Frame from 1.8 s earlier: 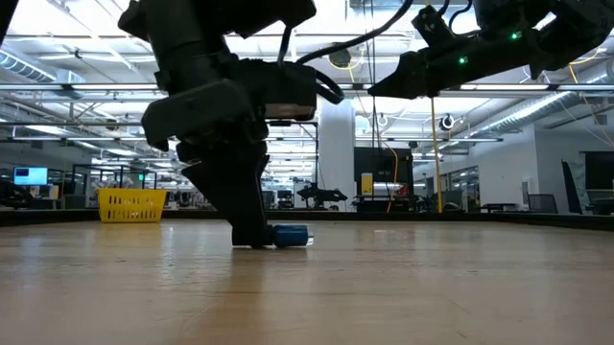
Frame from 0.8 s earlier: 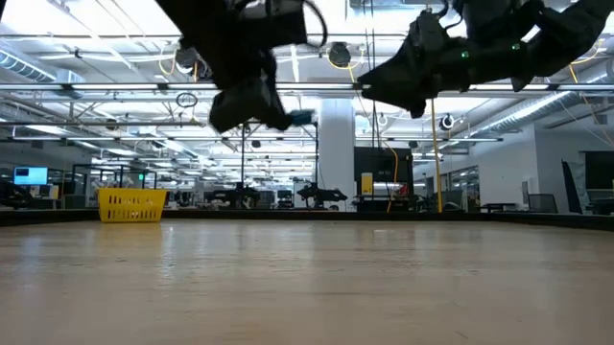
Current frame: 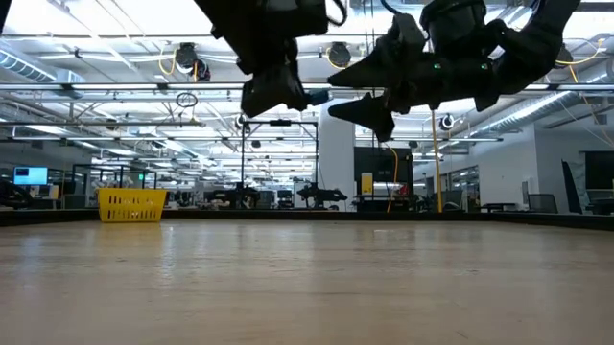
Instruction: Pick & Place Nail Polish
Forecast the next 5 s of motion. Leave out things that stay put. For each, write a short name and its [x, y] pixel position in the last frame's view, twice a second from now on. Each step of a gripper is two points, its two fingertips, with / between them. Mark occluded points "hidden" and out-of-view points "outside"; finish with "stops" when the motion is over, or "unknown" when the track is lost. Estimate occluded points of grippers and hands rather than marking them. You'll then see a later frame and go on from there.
blue nail polish bottle: [310, 99] [318, 94] [333, 85] [334, 85] [337, 91] [342, 99] [344, 99] [350, 93] [354, 89] [349, 83] [351, 72]
robot's left gripper: [305, 103]/[306, 106] [312, 99]/[313, 102] [327, 89]/[328, 92] [328, 90]/[328, 93] [329, 92]/[332, 97] [322, 120]/[328, 121] [323, 127]/[328, 127] [358, 112]/[363, 106] [342, 86]/[345, 77] [328, 111]/[335, 87] [349, 101]/[361, 76]
robot's right gripper: [327, 84]/[327, 111] [327, 76]/[325, 103] [325, 72]/[323, 98] [324, 82]/[324, 91] [325, 85]/[324, 92] [328, 99]/[327, 105] [328, 101]/[328, 107] [331, 93]/[330, 98] [352, 88]/[351, 92] [343, 77]/[342, 82] [344, 64]/[342, 70]

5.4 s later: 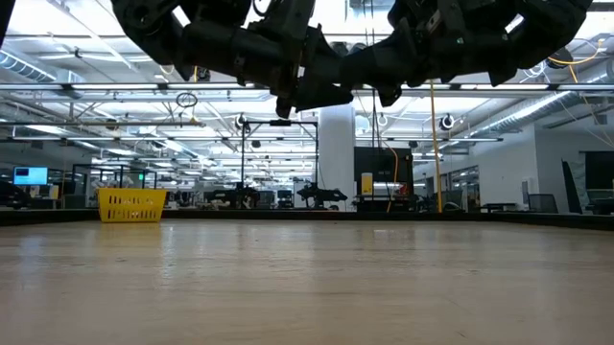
blue nail polish bottle: [351, 69] [351, 68] [351, 68] [317, 61] [261, 55] [168, 120] [149, 151] hidden hidden hidden hidden
robot's left gripper: [354, 97]/[365, 79] [374, 96]/[380, 86] [381, 89]/[382, 87] [377, 83]/[378, 81] [294, 74]/[296, 72] [178, 142]/[180, 141] [152, 165]/[164, 158] [172, 159]/[187, 147] [192, 76]/[179, 57] [175, 80]/[166, 61] [165, 95]/[161, 80]
robot's right gripper: [344, 61]/[341, 67] [344, 60]/[341, 66] [344, 66]/[342, 72] [360, 44]/[350, 69] [389, 38]/[378, 63] [384, 39]/[376, 63] [384, 37]/[375, 61] [384, 32]/[375, 57] [424, 30]/[415, 50] [457, 22]/[447, 44] [477, 18]/[468, 40]

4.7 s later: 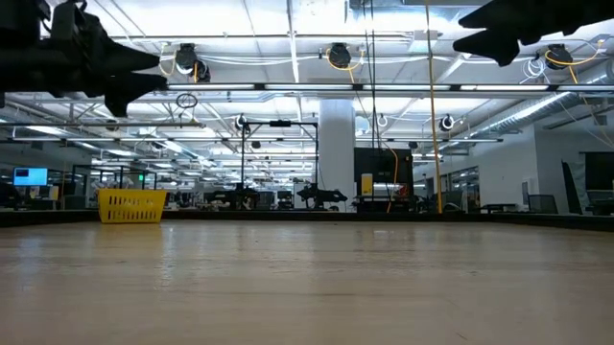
robot's left gripper: [170, 81]/[164, 63] [163, 97]/[159, 83] [160, 106]/[155, 93] [159, 99]/[152, 86] stops
robot's right gripper: [461, 23]/[453, 45] [491, 16]/[480, 38] [490, 41]/[483, 58] [468, 96]/[469, 105] [465, 118]/[464, 126] [483, 122]/[466, 134] [481, 117]/[466, 134] stops

